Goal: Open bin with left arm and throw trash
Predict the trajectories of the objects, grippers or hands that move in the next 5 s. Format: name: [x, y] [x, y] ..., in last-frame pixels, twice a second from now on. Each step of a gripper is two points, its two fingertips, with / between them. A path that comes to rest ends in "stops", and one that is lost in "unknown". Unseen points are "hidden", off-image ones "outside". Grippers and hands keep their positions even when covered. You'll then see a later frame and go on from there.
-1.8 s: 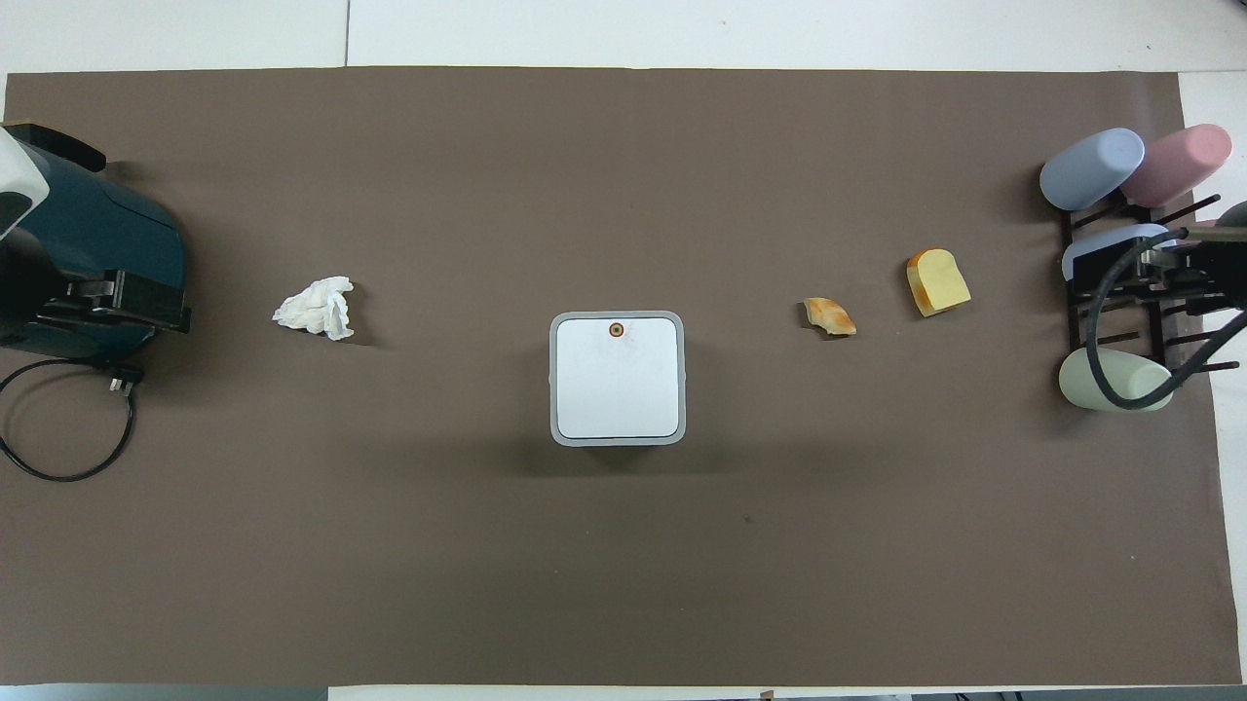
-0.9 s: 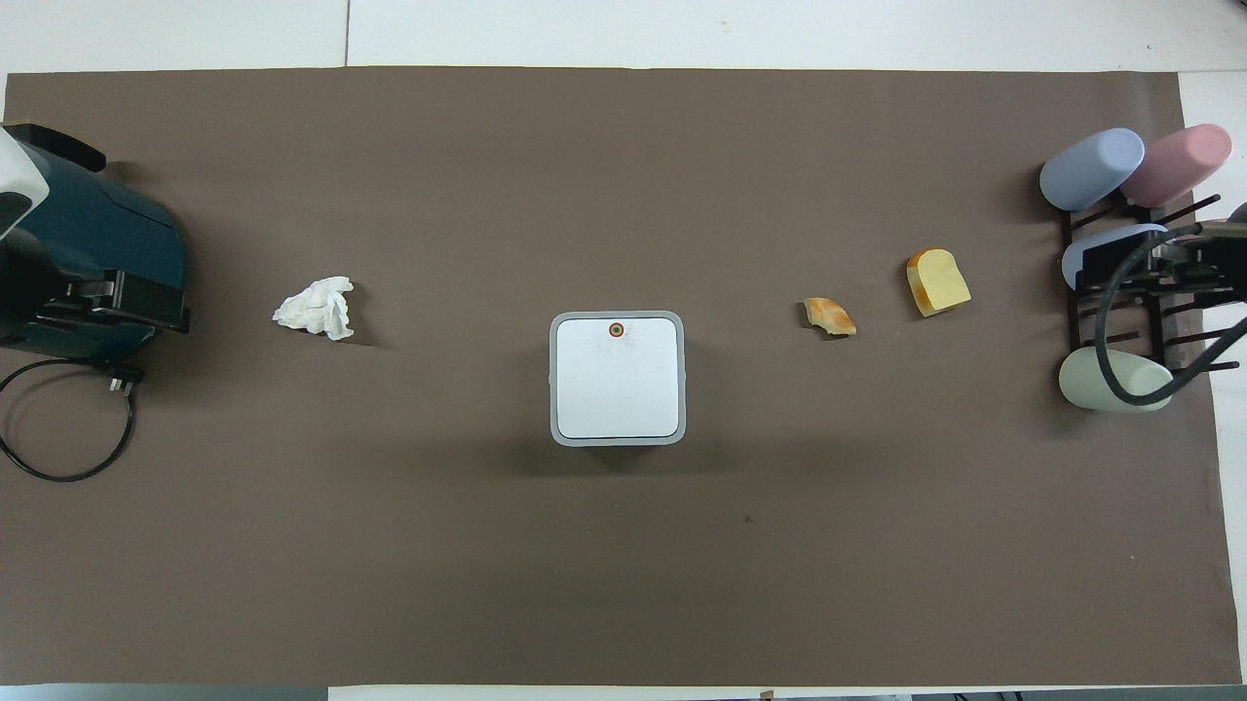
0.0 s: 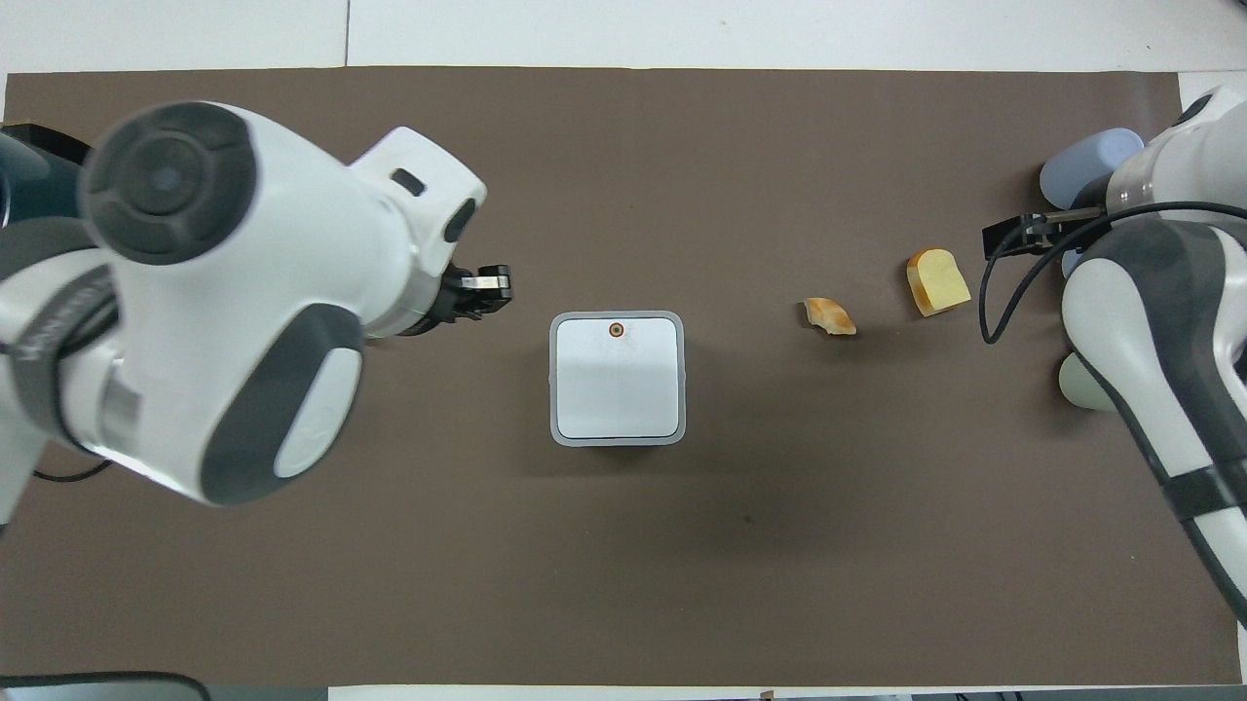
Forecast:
large yellow bread piece: [937, 282] [937, 282] [937, 282] [938, 280] [950, 276] [971, 272] [953, 261] [820, 263] [670, 298] [625, 351] [613, 367]
robot's left gripper: [477, 304]/[450, 308] [587, 320]/[586, 320] [610, 325]/[609, 326] [612, 323]/[611, 323] [612, 324]/[611, 324] [613, 325]/[612, 325] [567, 312]/[567, 312] [389, 276]/[375, 278] [349, 297]/[278, 301] [350, 304]/[282, 310] [342, 301]/[309, 305]
robot's right gripper: [1072, 243]/[988, 250] [1018, 266]/[944, 282] [990, 271]/[923, 291] [965, 272]/[910, 290] [947, 277]/[940, 279] [969, 279]/[963, 280] [980, 259]/[973, 260] [826, 262]/[819, 261] [657, 295]/[651, 293] [627, 357]/[622, 355] [642, 374]/[613, 360]

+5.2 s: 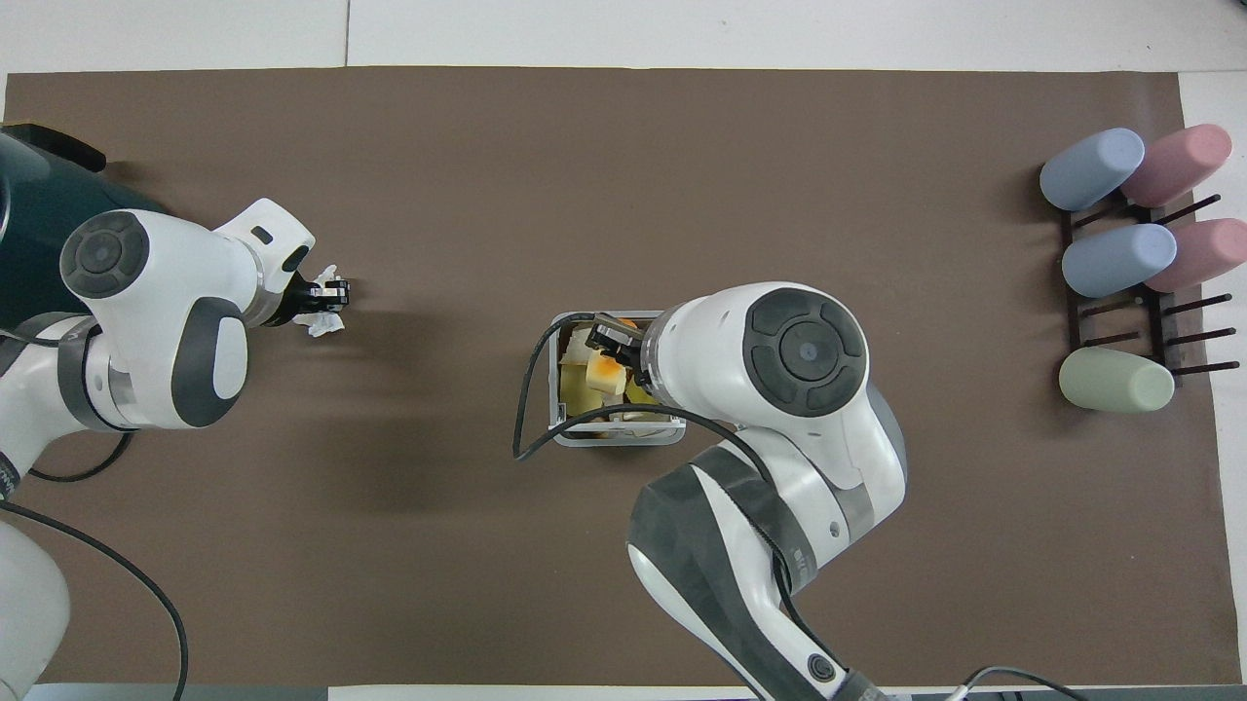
crumpled white tissue: [316, 304] [313, 282] [436, 284] [587, 339] [609, 389] hidden [612, 397] stops
large yellow bread piece: [610, 368] [637, 386] [637, 387] [637, 388] [639, 389] stops
robot's left gripper: [331, 300]/[319, 301] [317, 277]/[315, 277] [398, 242]/[396, 243] [597, 332]/[594, 333] [618, 379]/[615, 380] [618, 393]/[616, 393] [638, 381]/[597, 392] [649, 366]/[574, 386] [502, 268]/[417, 300] [243, 294]/[147, 300] [189, 333]/[86, 336]
robot's right gripper: [660, 376]/[609, 351] [738, 319]/[657, 286] [877, 251]/[791, 236] [944, 252]/[852, 241] [957, 259]/[863, 247] [1019, 257]/[921, 248] [1153, 285]/[1047, 273] [1180, 297]/[1069, 286] [1179, 296]/[1069, 286] [1181, 295]/[1071, 286] [1081, 265]/[985, 261]

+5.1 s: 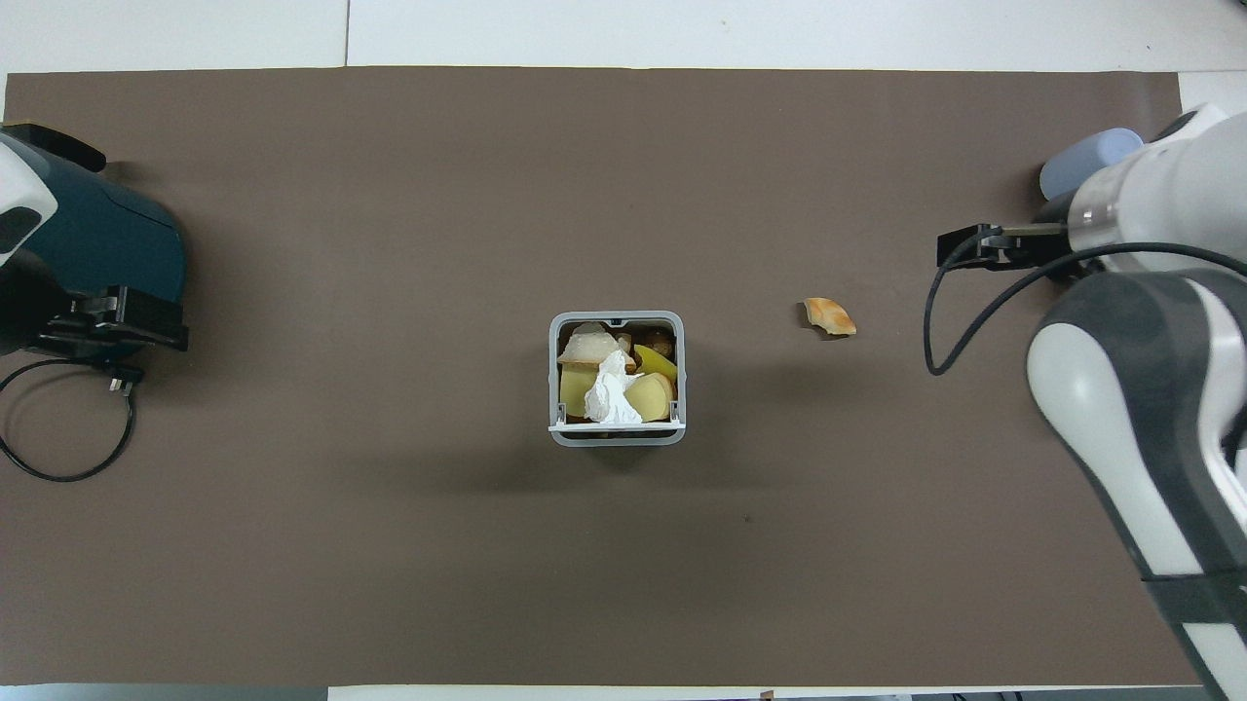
crumpled white tissue: [612, 391] [612, 391] [612, 391] [612, 391] [612, 391] [612, 391] [612, 391] [600, 388] [575, 380] stops
small bread crust: [828, 315] [828, 315] [828, 315] [828, 315] [824, 310] [786, 297] [691, 301] [621, 346] [595, 362] [601, 361] [614, 359]
robot's right gripper: [1032, 262]/[943, 260] [958, 263]/[879, 268] [892, 287]/[821, 303] [862, 294]/[799, 317] [836, 305]/[815, 314] [792, 288]/[787, 289] [688, 293]/[683, 291] [630, 339]/[626, 336] [596, 371]/[591, 368] [658, 357]/[618, 328] [817, 317]/[739, 282]

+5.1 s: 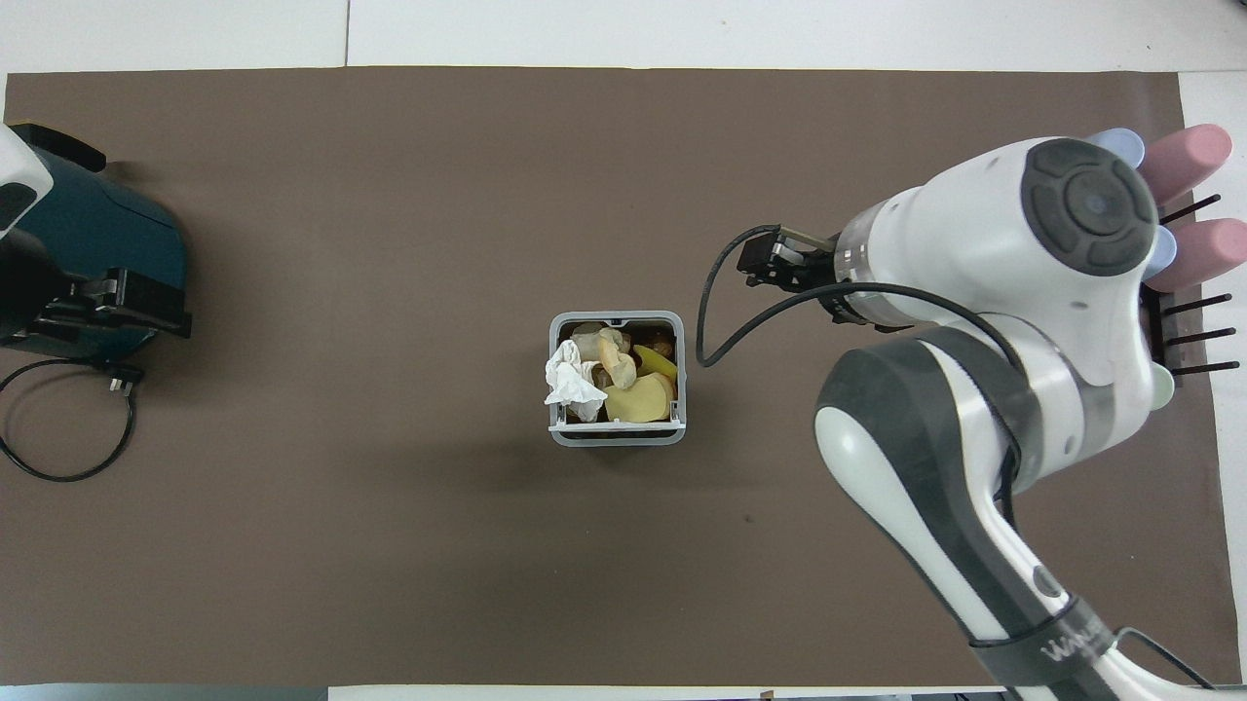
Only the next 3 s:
robot's right gripper: [834, 311]/[755, 278] [942, 272]/[854, 256] [980, 266]/[887, 250] [1048, 277]/[948, 266] [1108, 297]/[1009, 290] [1121, 301]/[1022, 297] [1119, 297]/[1020, 297]

